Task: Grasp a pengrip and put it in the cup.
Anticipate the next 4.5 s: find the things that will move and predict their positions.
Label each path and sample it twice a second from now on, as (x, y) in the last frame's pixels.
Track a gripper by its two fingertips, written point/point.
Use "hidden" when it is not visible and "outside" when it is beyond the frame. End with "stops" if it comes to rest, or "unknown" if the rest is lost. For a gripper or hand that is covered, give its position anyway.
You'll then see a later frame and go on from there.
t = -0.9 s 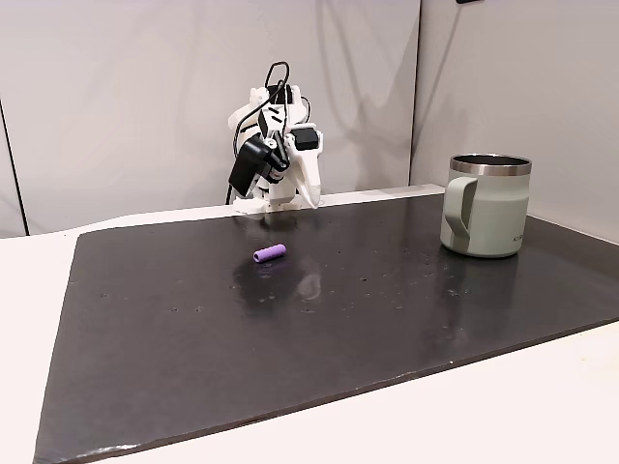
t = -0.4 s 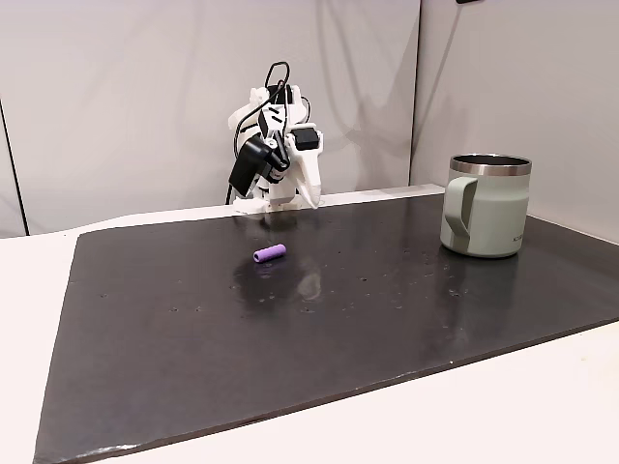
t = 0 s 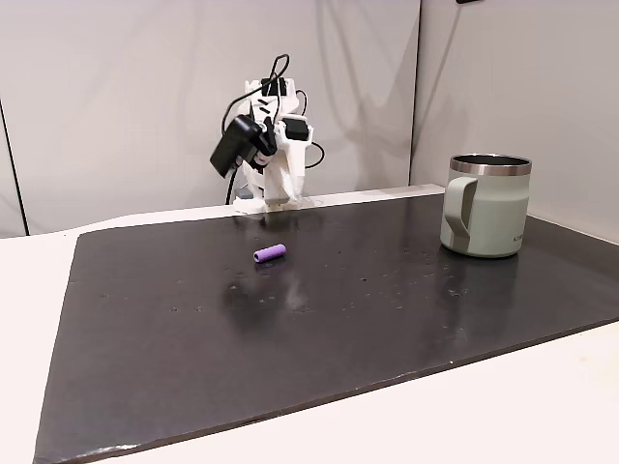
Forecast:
purple pen grip: (270, 253) (270, 253) (270, 253) (270, 253) (269, 253) (277, 240) (341, 186) (420, 135) (459, 138) (483, 139)
white robot gripper: (299, 201)/(294, 199) (288, 165)/(280, 169) (291, 182)/(275, 185) (276, 222)/(260, 218) (275, 256)/(259, 246) (280, 244)/(271, 237) (345, 190)/(333, 184) (426, 138)/(413, 133) (465, 139)/(452, 137) (488, 140)/(476, 139)

